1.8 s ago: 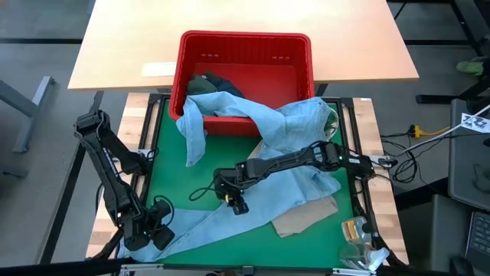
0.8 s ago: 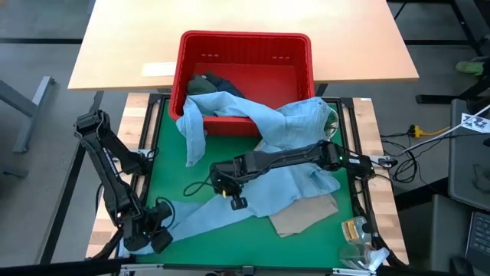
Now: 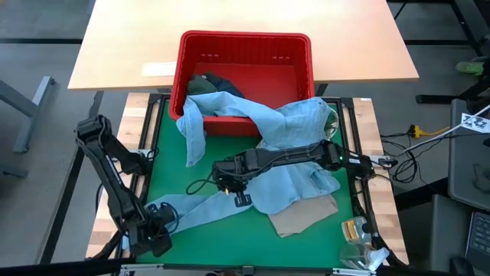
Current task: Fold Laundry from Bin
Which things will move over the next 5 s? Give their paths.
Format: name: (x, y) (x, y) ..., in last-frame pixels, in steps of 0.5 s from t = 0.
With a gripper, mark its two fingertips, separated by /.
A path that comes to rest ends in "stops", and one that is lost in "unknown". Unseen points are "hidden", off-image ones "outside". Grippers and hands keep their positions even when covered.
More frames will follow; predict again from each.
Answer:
robot's left gripper: (167, 232)/(170, 240) (160, 239)/(164, 247) (160, 247)/(160, 247) (164, 274)/(164, 274) (171, 248)/(171, 248) (160, 207)/(161, 207) (157, 194)/(159, 196) (165, 197)/(169, 203) (188, 210)/(192, 216) (189, 211)/(193, 216) (192, 211)/(196, 216)
robot's right gripper: (232, 190)/(232, 189) (234, 191)/(234, 190) (239, 192)/(239, 191) (257, 208)/(257, 207) (244, 178)/(244, 177) (238, 160)/(238, 160) (234, 150)/(234, 149) (233, 148)/(234, 143) (236, 145)/(236, 135) (260, 181)/(257, 170) (286, 189)/(284, 178)

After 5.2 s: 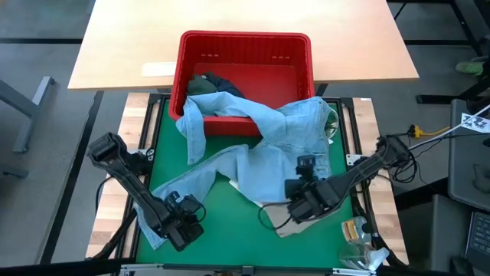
light blue jeans: (253, 159) (253, 160) (253, 163) (253, 165) (253, 166) (253, 166) (253, 167) (253, 168) (251, 172) stops
beige folded garment: (287, 185) (289, 184) (297, 182) (301, 182) stops
robot's left gripper: (193, 211)/(196, 216) (194, 210)/(198, 214) (185, 225)/(187, 229) (172, 238)/(173, 240) (183, 245)/(183, 245) (213, 219)/(213, 220) (210, 211)/(210, 211) (205, 230)/(205, 231) (207, 242)/(207, 242) (206, 241)/(206, 244) (207, 238)/(209, 243)
robot's right gripper: (297, 181)/(297, 170) (300, 184)/(300, 173) (318, 186)/(318, 177) (327, 184)/(328, 174) (321, 182)/(321, 172) (303, 191)/(304, 180) (306, 189)/(307, 179) stops

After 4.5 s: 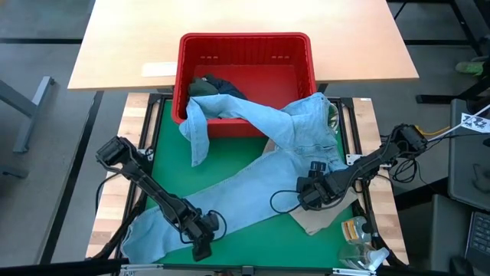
robot's left gripper: (206, 241)/(206, 244) (207, 238)/(209, 243) (194, 220)/(196, 225) (166, 210)/(168, 216) (156, 217)/(160, 223) (134, 223)/(138, 228) (130, 222)/(135, 227) stops

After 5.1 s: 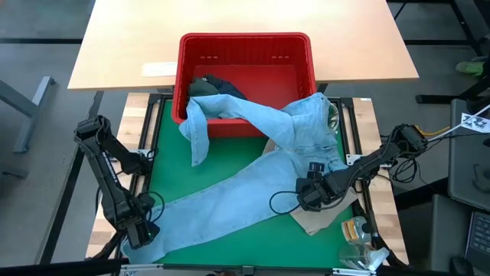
light blue jeans: (251, 172) (251, 172) (256, 170) (260, 167) (265, 164) (267, 163) stops
robot's left gripper: (128, 225)/(133, 229) (133, 231)/(133, 231) (171, 227)/(171, 227) (212, 211)/(212, 211) (240, 202)/(240, 202) (245, 197)/(246, 197) (248, 195)/(248, 195) (250, 194)/(250, 194) (250, 195)/(250, 196) (249, 194)/(249, 200) (236, 204)/(236, 210)
robot's right gripper: (306, 191)/(307, 181) (306, 191)/(307, 181) (305, 192)/(306, 182) (294, 198)/(293, 187) (267, 212)/(269, 202) (253, 208)/(256, 200) (249, 212)/(252, 204) (249, 215)/(252, 208) (251, 214)/(251, 213) (257, 213)/(257, 213) (269, 191)/(269, 191)

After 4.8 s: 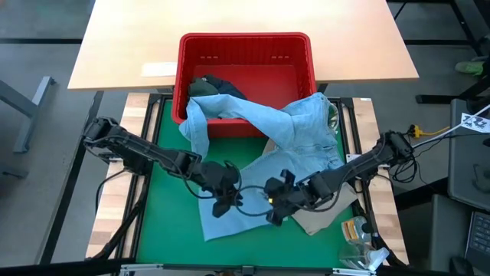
light blue jeans: (268, 161) (268, 160) (269, 159) (269, 159) (269, 159) (269, 159) (266, 160) (262, 163) (257, 166) stops
beige folded garment: (302, 182) (302, 182) (302, 182) (302, 182) (302, 182) (302, 182) (299, 185) (294, 189) (289, 195) stops
robot's left gripper: (242, 200)/(242, 206) (231, 205)/(231, 211) (228, 210)/(228, 217) (227, 217)/(227, 223) (225, 222)/(225, 228) (222, 223)/(222, 229) (214, 227)/(214, 233) (199, 237)/(199, 243) (194, 238)/(194, 245) (193, 238)/(194, 244) (174, 214)/(176, 220)
robot's right gripper: (265, 198)/(265, 197) (275, 190)/(275, 190) (279, 184)/(279, 184) (278, 182)/(279, 181) (278, 180)/(278, 179) (279, 181)/(279, 179) (278, 185)/(282, 176) (281, 194)/(284, 184) (288, 201)/(290, 191) (303, 203)/(304, 193) (302, 208)/(303, 198)

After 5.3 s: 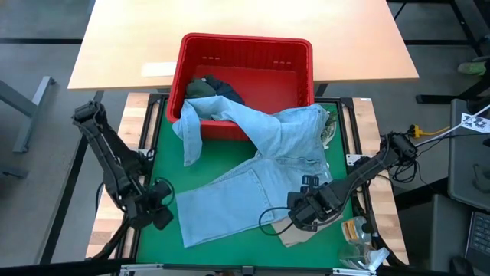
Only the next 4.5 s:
light blue jeans: (257, 166) (257, 166) (257, 166) (257, 166) (257, 166) (257, 167) (258, 167) (261, 165) (265, 160) (269, 155)
robot's left gripper: (167, 211)/(170, 215) (168, 215)/(172, 218) (172, 213)/(179, 218) (176, 215)/(184, 220) (178, 216)/(184, 220) (183, 224)/(184, 224) (183, 227)/(183, 227) (203, 225)/(203, 225) (227, 199)/(227, 199) (262, 197)/(262, 197)
robot's right gripper: (301, 209)/(301, 199) (299, 210)/(300, 200) (298, 211)/(298, 201) (298, 211)/(298, 201) (297, 210)/(298, 200) (302, 209)/(301, 199) (302, 198)/(302, 187) (302, 197)/(301, 186) (301, 197)/(301, 186) (304, 194)/(305, 182)

